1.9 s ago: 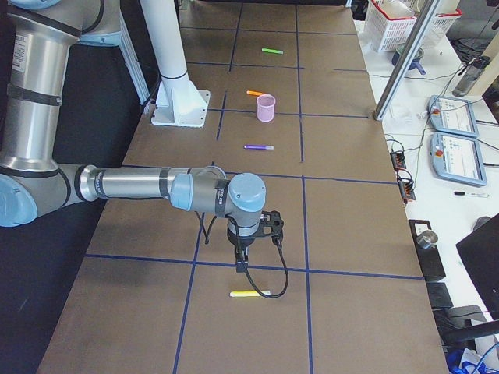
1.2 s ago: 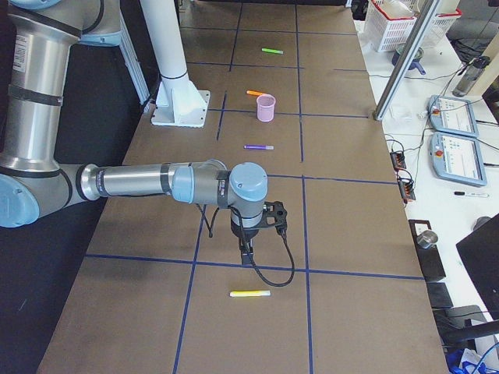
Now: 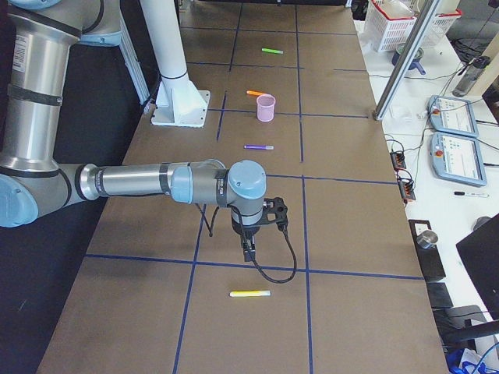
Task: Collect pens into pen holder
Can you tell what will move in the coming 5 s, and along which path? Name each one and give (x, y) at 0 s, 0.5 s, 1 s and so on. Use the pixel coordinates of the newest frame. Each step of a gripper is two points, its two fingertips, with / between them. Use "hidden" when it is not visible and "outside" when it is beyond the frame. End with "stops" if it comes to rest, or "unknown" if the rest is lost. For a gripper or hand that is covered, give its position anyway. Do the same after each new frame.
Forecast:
robot's left gripper: (282, 0)/(278, 6) (280, 19)/(277, 26) (281, 38)/(278, 45) (284, 46)/(281, 52) (282, 49)/(279, 54) (280, 49)/(278, 54) (278, 49)/(276, 54) (277, 51)/(275, 55) (275, 54)/(275, 55) (278, 51)/(277, 52) (285, 45)/(284, 46)

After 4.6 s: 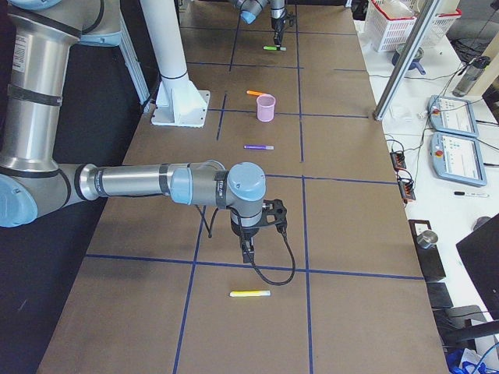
green pen: (274, 48) (274, 58) (273, 68) (273, 77) (275, 83) (275, 89) (271, 98) (268, 104) stops
robot's left gripper: (279, 50)/(278, 51) (286, 45)/(285, 46) (288, 54)/(287, 55) (279, 77)/(277, 78) (279, 86)/(278, 88) (280, 88)/(280, 89) (275, 96)/(274, 97) (275, 93)/(273, 98) (271, 85)/(267, 93) (266, 69)/(263, 78) (266, 54)/(262, 64)
robot's right gripper: (243, 231)/(247, 258) (244, 230)/(247, 257) (244, 230)/(247, 257) (243, 231)/(247, 258) (243, 231)/(247, 258) (243, 231)/(247, 258) (243, 233)/(246, 260) (243, 233)/(246, 260) (243, 233)/(246, 260) (243, 233)/(246, 260) (244, 248)/(247, 275)

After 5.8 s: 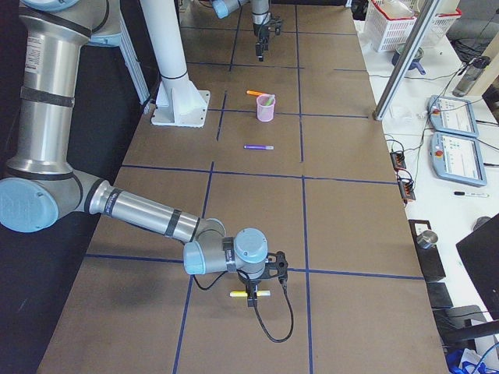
yellow pen: (249, 294) (249, 294) (249, 294) (250, 293) (250, 292) (254, 286) (268, 265) (286, 220) (294, 171) (293, 136) (284, 114)
robot's left gripper: (266, 52)/(261, 62) (266, 52)/(261, 62) (266, 52)/(261, 62) (266, 52)/(261, 62) (266, 52)/(261, 62) (265, 52)/(261, 62) (266, 52)/(261, 62) (266, 52)/(261, 62) (269, 47)/(266, 57) (272, 41)/(270, 50) (273, 40)/(270, 50)
robot's right gripper: (250, 272)/(252, 299) (258, 277)/(260, 302) (257, 276)/(259, 299) (253, 280)/(255, 299) (252, 286)/(253, 298) (254, 287)/(254, 292) (269, 263)/(271, 268) (289, 220)/(291, 224) (298, 171)/(300, 175) (298, 124)/(300, 127) (285, 95)/(286, 97)

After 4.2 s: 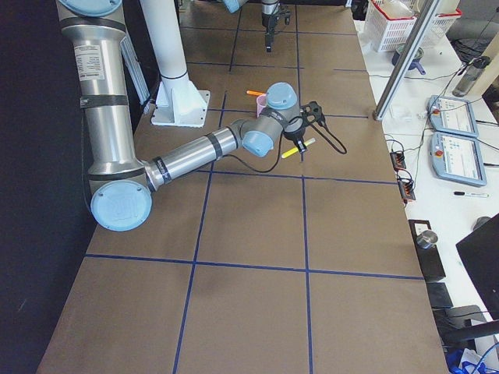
yellow pen: (298, 148) (289, 125) (280, 103) (273, 88) (270, 91) (268, 96) (267, 101) (266, 106) hidden hidden hidden
robot's left gripper: (271, 44)/(269, 53) (273, 40)/(270, 50) (273, 40)/(270, 50) (272, 40)/(270, 50) (272, 40)/(270, 50) (272, 40)/(270, 50) (272, 41)/(270, 50) (268, 48)/(266, 57) (268, 63)/(266, 73) (268, 76)/(267, 85) (265, 85)/(264, 92)
robot's right gripper: (300, 147)/(301, 151) (294, 106)/(295, 109) (278, 88)/(279, 90) (275, 86)/(276, 88) (272, 91)/(273, 93) (269, 90)/(271, 95) (271, 83)/(274, 97) (275, 86)/(278, 101) (280, 99)/(280, 115) (276, 120)/(280, 136) (274, 128)/(278, 144)

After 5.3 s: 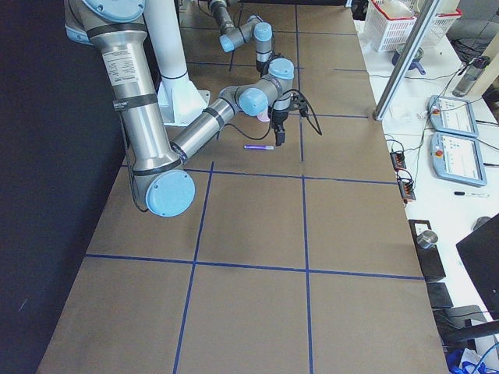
robot's left gripper: (264, 87)/(263, 94) (263, 90)/(262, 96) (262, 91)/(261, 98) (263, 96)/(262, 99) (263, 95)/(263, 97) (274, 84)/(274, 85) (283, 81)/(282, 82) (283, 91)/(282, 93) (278, 96)/(277, 98) (273, 99)/(271, 101) (274, 94)/(267, 101)

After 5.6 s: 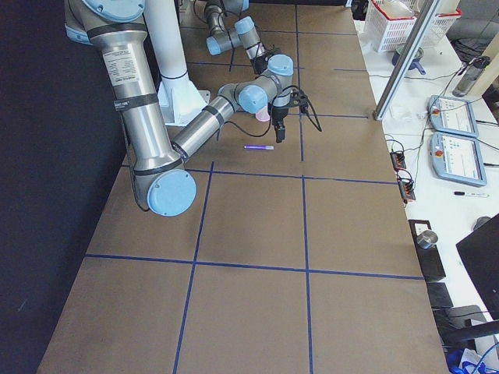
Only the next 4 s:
purple pen: (259, 147) (259, 147) (259, 147) (259, 147) (259, 147) (259, 147) (259, 146) (261, 139) (262, 133)
robot's left gripper: (277, 90)/(269, 98) (278, 82)/(273, 91) (278, 66)/(275, 75) (276, 58)/(274, 66) stops
robot's right gripper: (275, 125)/(279, 142) (275, 125)/(278, 141) (272, 126)/(274, 142) (269, 129)/(270, 143) (272, 134)/(272, 148) (270, 137)/(268, 151) (265, 142)/(263, 152) (263, 144)/(262, 149) (263, 141)/(263, 144)

